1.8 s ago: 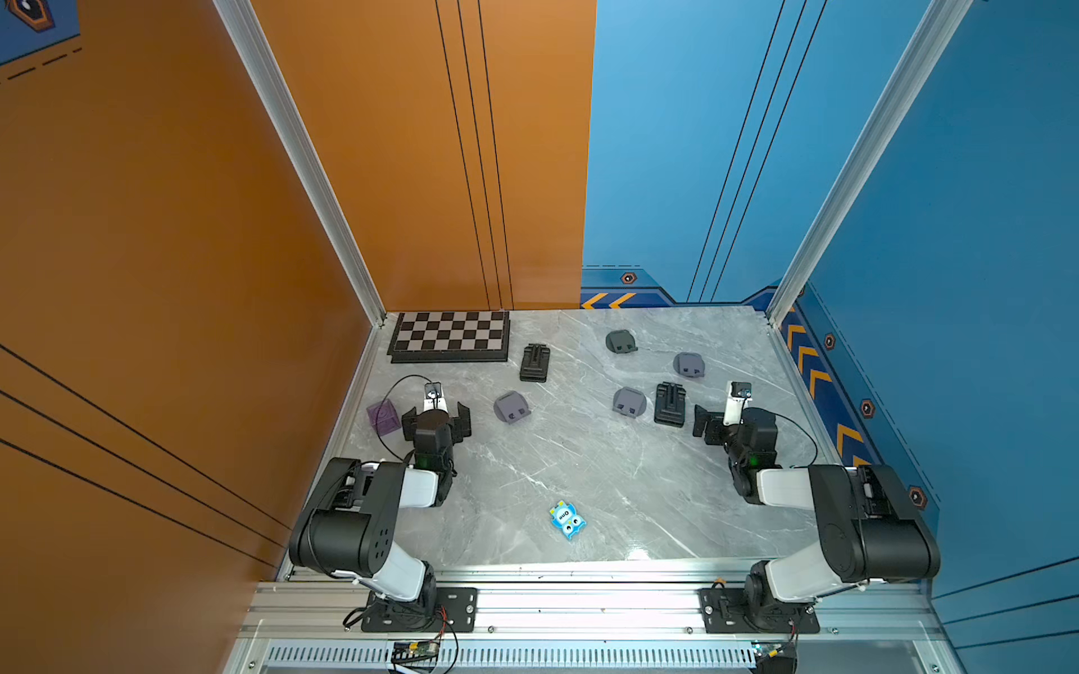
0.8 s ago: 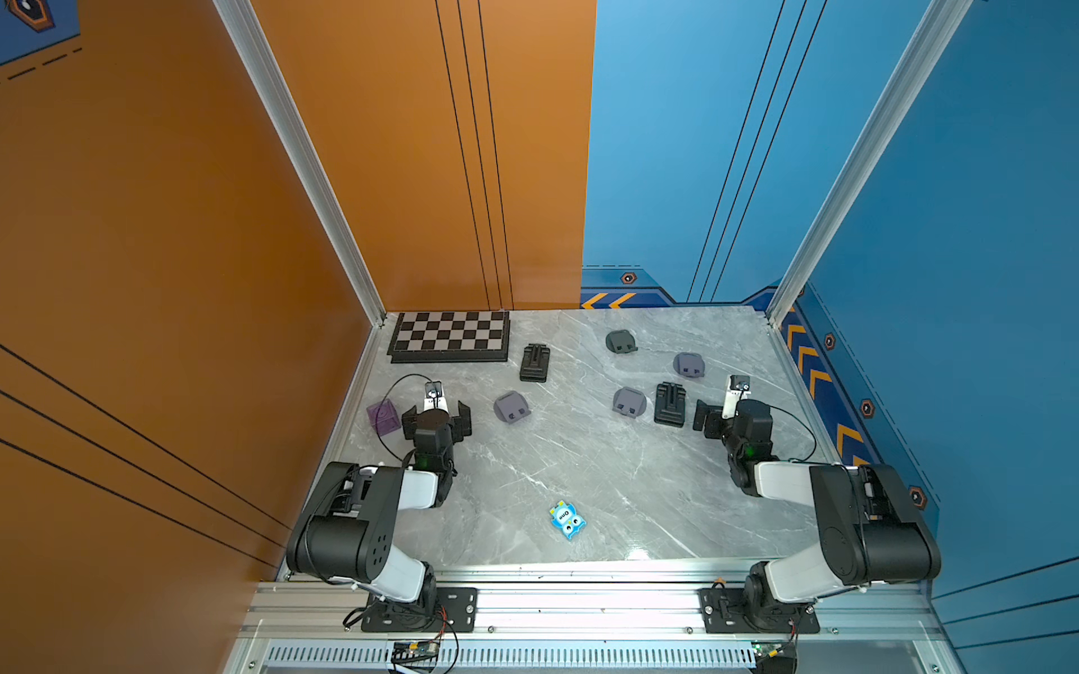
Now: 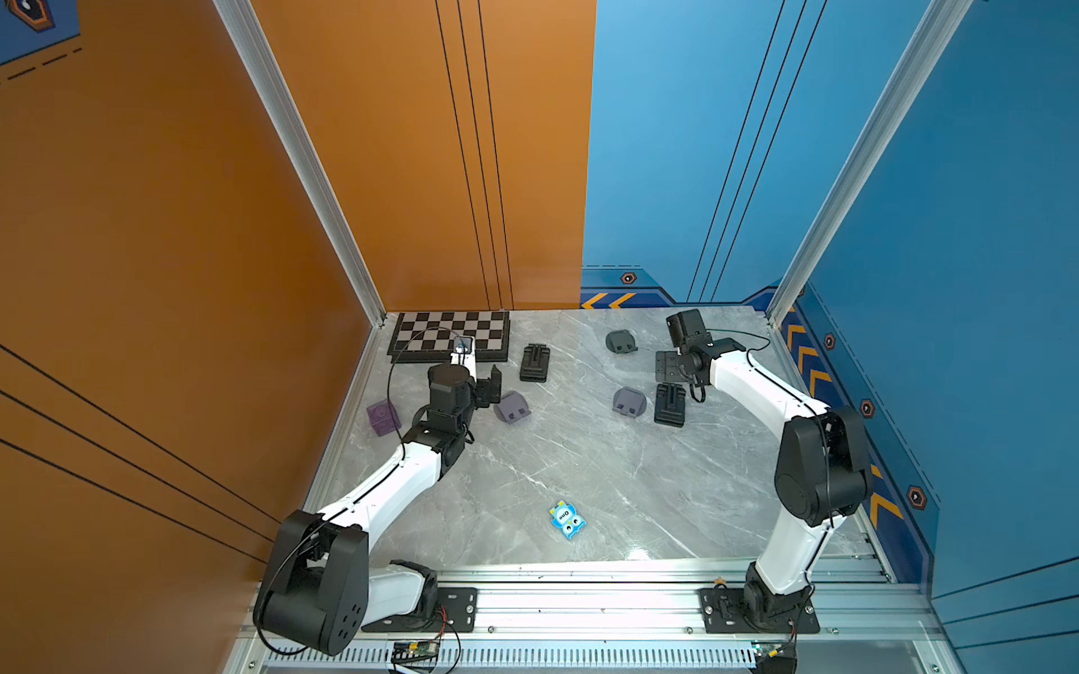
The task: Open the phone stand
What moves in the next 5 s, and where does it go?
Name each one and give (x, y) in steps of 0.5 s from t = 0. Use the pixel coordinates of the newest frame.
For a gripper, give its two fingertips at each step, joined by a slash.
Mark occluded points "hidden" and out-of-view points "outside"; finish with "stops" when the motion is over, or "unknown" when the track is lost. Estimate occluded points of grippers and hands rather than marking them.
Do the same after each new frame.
black folding phone stand: (669, 404) (669, 404) (669, 404) (669, 404) (670, 404) (672, 403) (676, 392) (665, 371) (650, 356) (640, 348) (634, 344)
robot's left gripper: (451, 364)/(494, 367) (528, 380)/(565, 391) (578, 384)/(612, 401) (582, 386)/(615, 402) (582, 387)/(615, 403) (585, 383)/(618, 398) (594, 370)/(629, 382) (602, 367)/(635, 374) (611, 362)/(634, 365) (607, 359)/(630, 361) (598, 357)/(622, 358)
robot's right gripper: (666, 370)/(708, 371) (659, 395)/(700, 403) (661, 401)/(697, 412) (654, 405)/(691, 415) (656, 400)/(687, 408) (661, 399)/(689, 406) (664, 384)/(689, 398) (657, 354)/(676, 377) (647, 336)/(662, 362) (634, 331)/(648, 357) (628, 326)/(642, 352)

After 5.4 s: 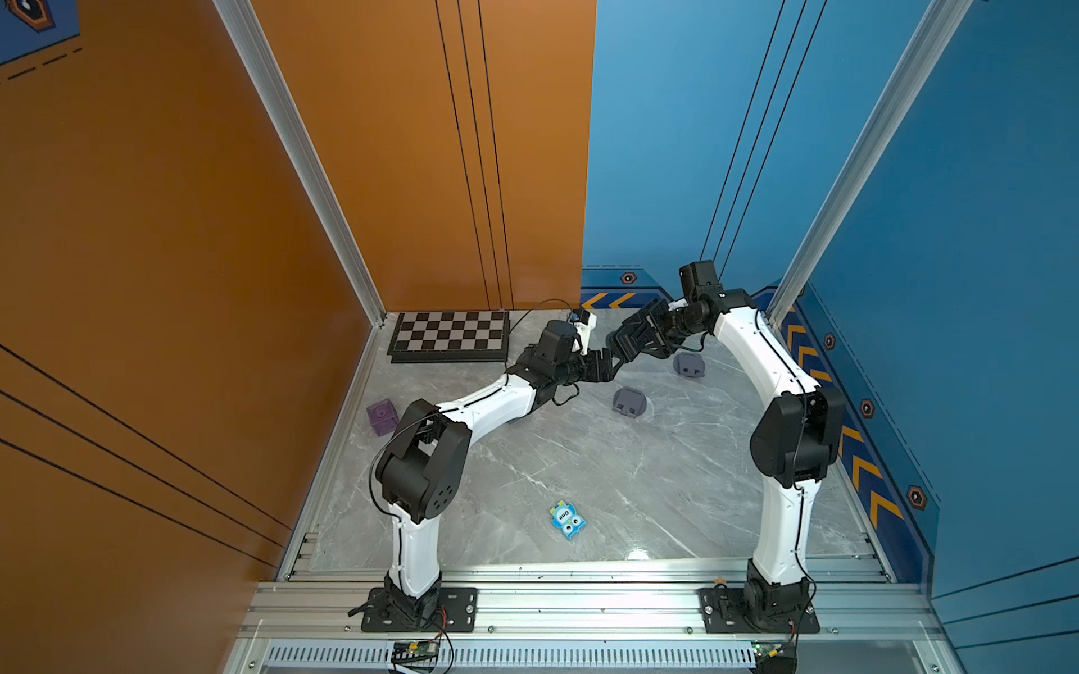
black folding phone stand: (629, 340) (617, 338) (605, 336) (598, 336) (593, 336) (590, 337) (588, 337) (583, 339) stops
robot's left gripper: (597, 357)/(623, 358) (590, 355)/(617, 355) (586, 341)/(605, 339) (586, 332)/(588, 332) (566, 341)/(582, 338) (570, 342)/(585, 339) (581, 340)/(584, 339) (577, 342)/(580, 342) (575, 349)/(578, 348) stops
robot's right gripper: (623, 324)/(638, 349) (614, 324)/(629, 349) (599, 323)/(613, 348) (584, 327)/(598, 352) (581, 329)/(594, 355) (581, 326)/(594, 353) (580, 324)/(592, 350) (577, 324)/(591, 359) (565, 332)/(583, 368) (565, 340)/(581, 371) (564, 346)/(577, 370)

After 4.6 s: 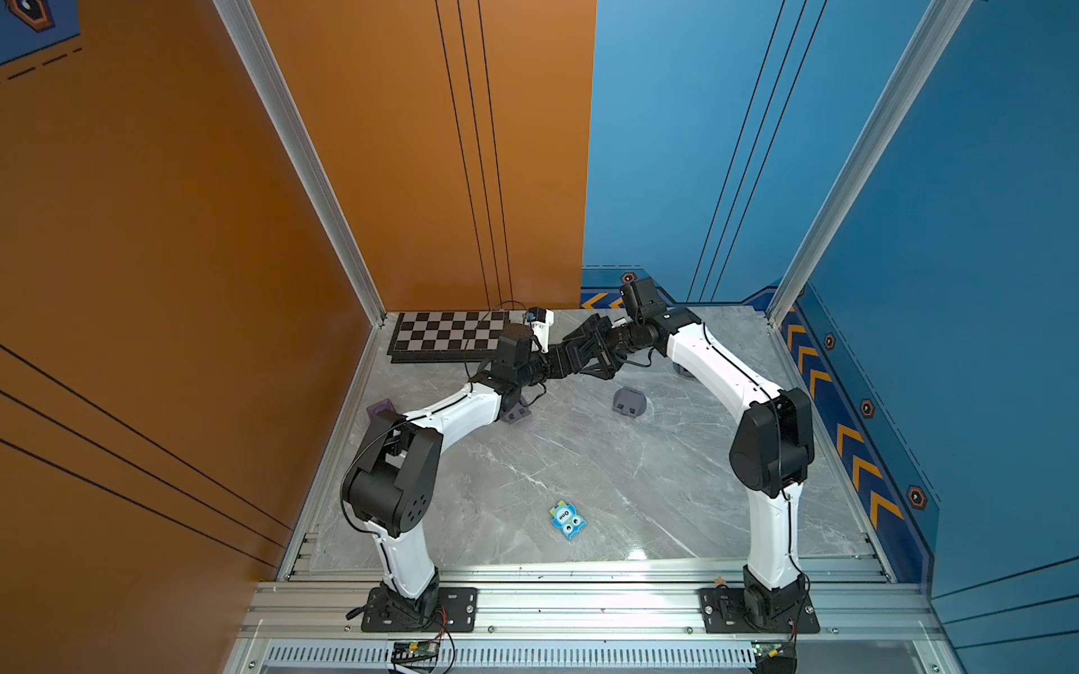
black folding phone stand: (580, 344) (580, 345) (580, 347) (578, 349) (577, 350) (575, 350) (578, 365) (582, 380) (582, 387) stops
robot's left gripper: (573, 351)/(576, 351) (571, 352)/(574, 352) (573, 352)/(575, 352) (571, 350)/(574, 350) (566, 351)/(568, 351) (565, 351)/(568, 351) (558, 350)/(561, 350) (565, 366)/(568, 368) (556, 370)/(558, 372) stops
robot's right gripper: (564, 340)/(580, 372) (565, 346)/(577, 370) (570, 345)/(581, 369) (576, 342)/(587, 367) (599, 334)/(609, 359) (599, 334)/(609, 359) (599, 312)/(618, 348) (603, 331)/(630, 350) (596, 373)/(613, 377) (586, 386)/(598, 388) (584, 391)/(586, 391)

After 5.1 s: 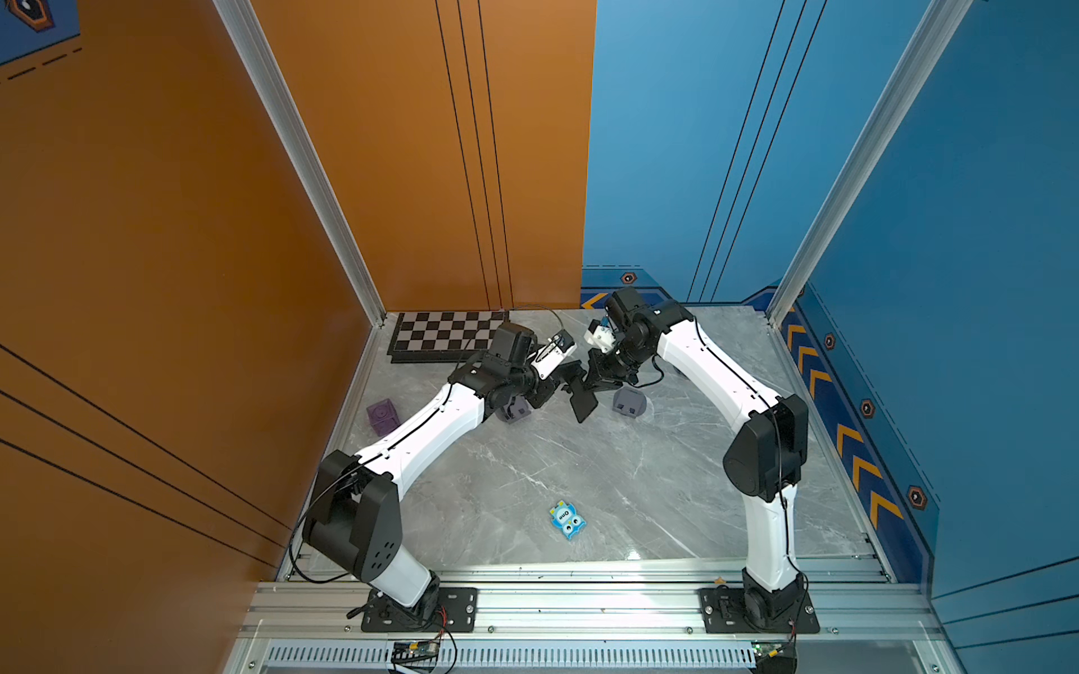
black folding phone stand: (577, 391) (573, 396) (573, 396) (572, 392) (569, 383) (566, 379) (566, 376) (566, 372) (567, 371) (576, 371) (585, 371)
robot's left gripper: (555, 374)/(557, 377) (550, 378)/(552, 381) (554, 378)/(556, 380) (557, 369)/(559, 371) (561, 362)/(563, 364) (560, 361)/(562, 362) (559, 358)/(561, 360) (556, 352)/(560, 356) (551, 346)/(560, 352) (549, 337)/(559, 343) (512, 308)/(530, 312)
robot's right gripper: (584, 391)/(586, 391) (577, 396)/(579, 396) (575, 396)/(576, 396) (573, 391)/(574, 391) (568, 380)/(570, 380) (561, 378)/(563, 378) (566, 372)/(567, 372) (564, 368)/(566, 368) (564, 369)/(565, 369) (569, 370)/(570, 370) (582, 375)/(583, 376)

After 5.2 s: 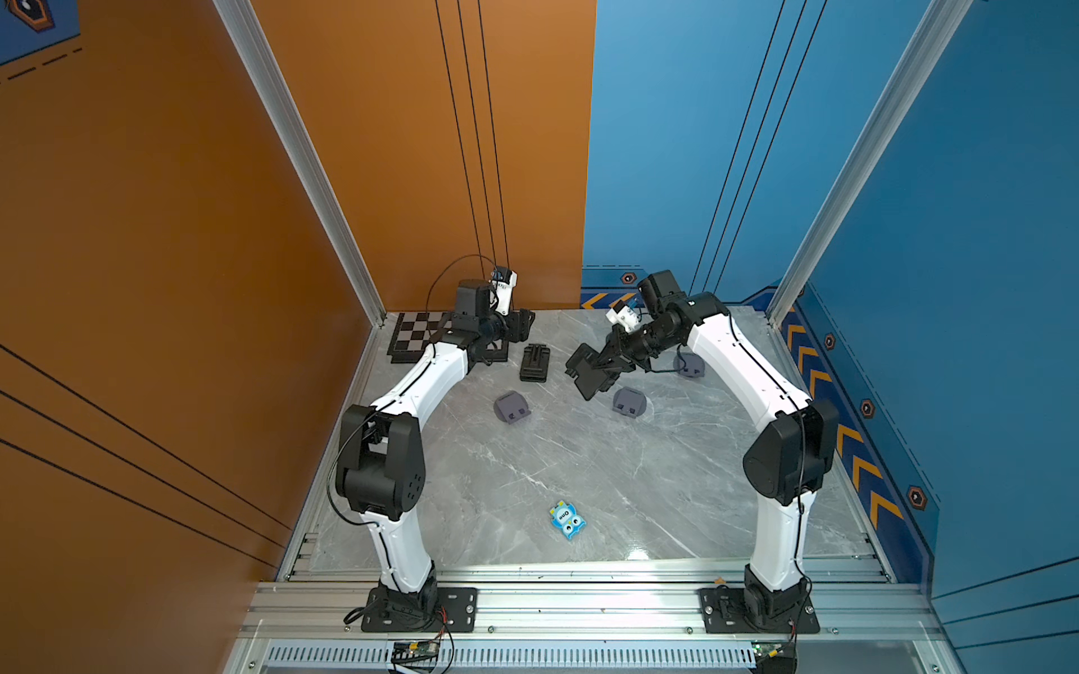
black folding phone stand: (588, 371) (641, 356) (691, 343) (717, 348) (711, 350) (700, 348) (695, 349) stops
grey-purple rounded phone stand: (690, 364) (690, 364) (690, 364) (690, 364) (682, 363) (672, 361) (662, 360) (652, 359) (652, 359) (652, 359) hidden
robot's left gripper: (509, 310)/(535, 316) (520, 347)/(557, 355) (525, 366)/(562, 376) (526, 368)/(564, 378) (528, 371)/(565, 380) (528, 373)/(565, 382) (528, 373)/(565, 382) (528, 373)/(565, 382) (527, 376)/(564, 385) (518, 389)/(555, 398) (507, 398)/(545, 407)
robot's right gripper: (593, 366)/(595, 367) (642, 327)/(643, 329) (691, 325)/(692, 327) (727, 323)/(727, 325) (719, 331)/(719, 333) (685, 322)/(685, 324) (699, 326)/(699, 328) (701, 324)/(700, 342) (704, 316)/(706, 353) (678, 323)/(701, 357) (626, 373)/(663, 393)

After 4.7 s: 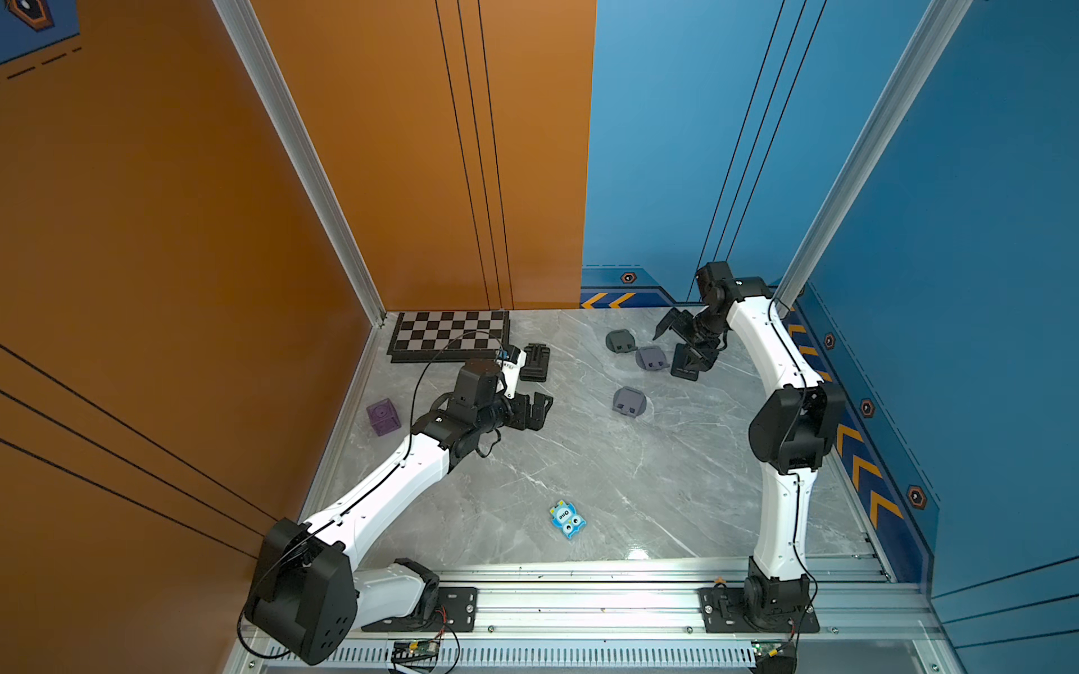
grey-purple rounded phone stand: (629, 401) (629, 401) (629, 401) (629, 401) (629, 401) (614, 392) (591, 380) (576, 377) (570, 375) stops
robot's left gripper: (513, 392)/(551, 401) (504, 403)/(542, 412) (496, 405)/(534, 413) (494, 405)/(533, 413) (496, 406)/(534, 412) (509, 397)/(546, 397) (535, 381)/(560, 377) (543, 375)/(560, 372) (544, 375)/(558, 372) (554, 368)/(557, 368) (556, 365)/(556, 365)
robot's right gripper: (655, 340)/(686, 368) (618, 388)/(655, 406) (612, 396)/(645, 410) (614, 404)/(641, 415) (616, 406)/(637, 413) (604, 398)/(627, 399) (581, 386)/(603, 386) (566, 382)/(588, 383) (558, 386)/(581, 385) (555, 379)/(577, 379) (555, 375)/(576, 377)

